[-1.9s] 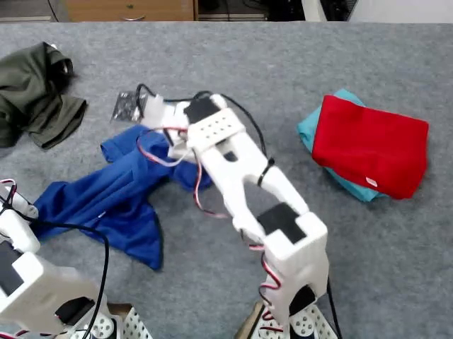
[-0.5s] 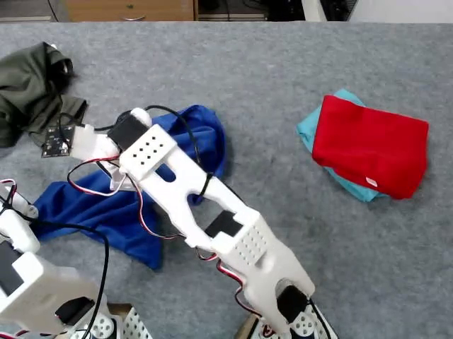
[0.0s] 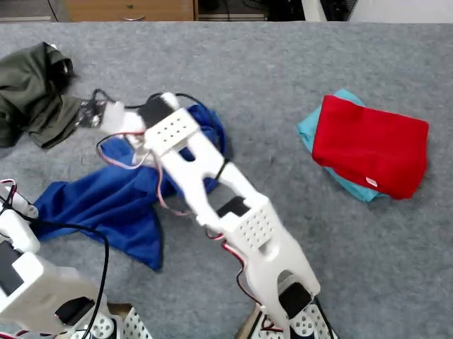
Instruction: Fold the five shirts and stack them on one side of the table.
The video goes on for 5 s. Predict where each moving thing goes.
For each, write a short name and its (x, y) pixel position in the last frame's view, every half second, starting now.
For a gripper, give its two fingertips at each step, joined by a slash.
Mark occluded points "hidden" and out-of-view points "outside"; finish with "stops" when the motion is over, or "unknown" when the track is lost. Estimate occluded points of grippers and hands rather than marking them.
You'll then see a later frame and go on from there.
blue t-shirt: (132, 187) (130, 189) (129, 187) (125, 176) (158, 133) (234, 197) (209, 201) (177, 172) (162, 152) (165, 162) (168, 185)
left gripper: (34, 223)/(38, 220) (34, 223)/(38, 220) (34, 223)/(38, 220) (19, 194)/(23, 190) outside outside outside outside (23, 94)/(27, 92) (37, 111)/(41, 108) (46, 157)/(51, 154)
right gripper: (147, 160)/(151, 155) (163, 148)/(169, 141) (162, 137)/(166, 132) (153, 97)/(159, 93) (261, 30)/(274, 25) (406, 122)/(422, 116) (345, 72)/(361, 65) (267, 37)/(277, 32) (225, 28)/(231, 26) (229, 54)/(234, 51) (242, 117)/(247, 114)

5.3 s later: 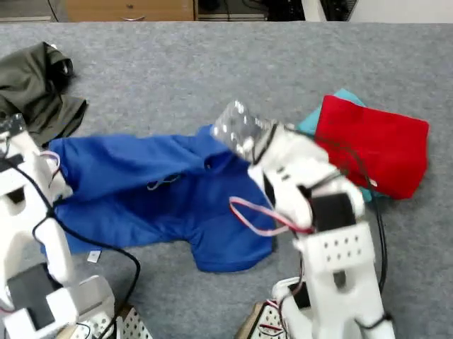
left gripper: (54, 196)/(59, 194) (49, 213)/(53, 211) (45, 216)/(54, 211) (41, 215)/(55, 206) (38, 214)/(56, 202) (48, 197)/(70, 184) (63, 189)/(75, 182) (65, 186)/(71, 183) (61, 186)/(66, 182) (54, 185)/(61, 180) (42, 183)/(56, 174)
right gripper: (253, 167)/(258, 163) (263, 217)/(268, 213) (266, 230)/(271, 220) (267, 233)/(273, 215) (269, 236)/(274, 211) (254, 191)/(266, 174) (248, 153)/(258, 147) (251, 141)/(257, 138) (254, 133)/(260, 131) (256, 127)/(263, 125) (254, 123)/(267, 120)

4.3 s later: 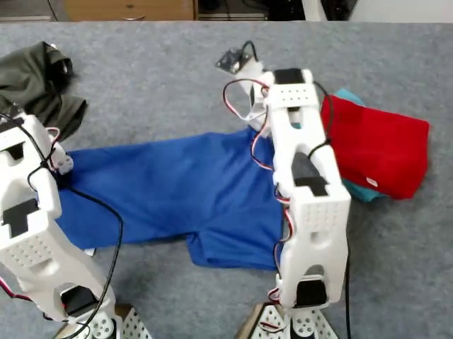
blue t-shirt: (171, 196) (169, 196) (168, 195) (166, 195) (166, 194) (166, 194) (166, 194) (165, 194) (162, 192) (159, 190) (159, 189)
left gripper: (58, 186)/(63, 182) (47, 184)/(58, 176) (36, 182)/(53, 170) (35, 195)/(55, 182) (37, 217)/(54, 207) (38, 226)/(53, 217) stops
right gripper: (256, 129)/(261, 127) (255, 125)/(265, 122) (253, 120)/(269, 117) (252, 153)/(270, 144) (241, 233)/(255, 216) (233, 270)/(245, 250) (227, 269)/(238, 252) (226, 260)/(232, 251) (221, 242)/(225, 237) (217, 226)/(220, 221) (214, 218)/(218, 213)

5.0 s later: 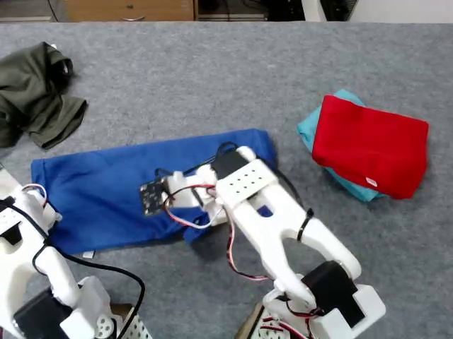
left gripper: (41, 227)/(56, 218) (41, 227)/(56, 218) (41, 227)/(56, 218) (41, 227)/(56, 218) (41, 227)/(56, 218) (41, 227)/(56, 218) (41, 227)/(56, 218) (40, 226)/(55, 217) (34, 223)/(50, 212) (23, 217)/(38, 201) (31, 218)/(47, 205)
right gripper: (214, 218)/(218, 213) (217, 213)/(220, 207) (219, 208)/(223, 202) (219, 199)/(226, 190) (223, 174)/(229, 167) (219, 185)/(225, 180) (204, 187)/(210, 181) (197, 161)/(203, 155) (217, 148)/(223, 143) (238, 149)/(245, 145) (243, 149)/(249, 145)

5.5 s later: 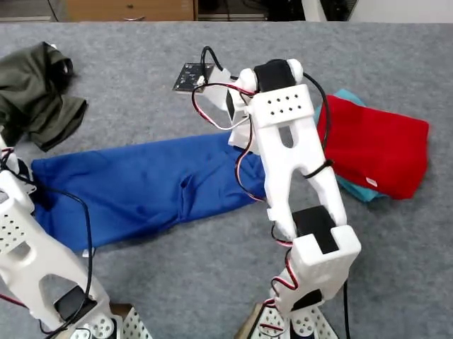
blue t-shirt: (152, 186) (147, 187) (161, 185) (180, 181) (191, 178) (195, 176) (199, 175) (200, 177) (198, 179) stops
left gripper: (45, 210)/(50, 207) (36, 210)/(41, 206) (88, 192)/(93, 190) (156, 169)/(161, 170) (209, 157)/(213, 159) (228, 155)/(233, 157) (240, 156)/(246, 159) (214, 149)/(226, 152) (161, 137)/(180, 139) (118, 132)/(142, 134) (116, 157)/(139, 158)
right gripper: (243, 149)/(249, 145) (248, 140)/(254, 136) (296, 122)/(303, 120) (355, 101)/(363, 102) (380, 92)/(388, 94) (377, 94)/(385, 95) (373, 95)/(381, 97) (337, 106)/(346, 106) (279, 123)/(292, 119) (233, 137)/(247, 130) (233, 134)/(245, 129)

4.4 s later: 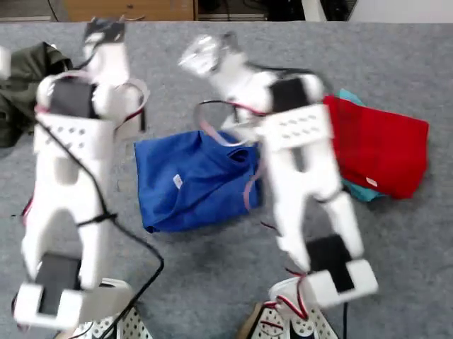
left gripper: (119, 127)/(143, 129) (117, 152)/(140, 153) (115, 177)/(136, 178) (113, 192)/(134, 192) stops
right gripper: (233, 137)/(248, 130) (233, 135)/(245, 129) (233, 132)/(243, 128) (206, 139)/(214, 135) (196, 151)/(204, 146) (238, 124)/(247, 120) (214, 142)/(223, 137) (207, 156)/(214, 151) (225, 170)/(232, 166) (245, 194)/(252, 190) (244, 187)/(251, 184)

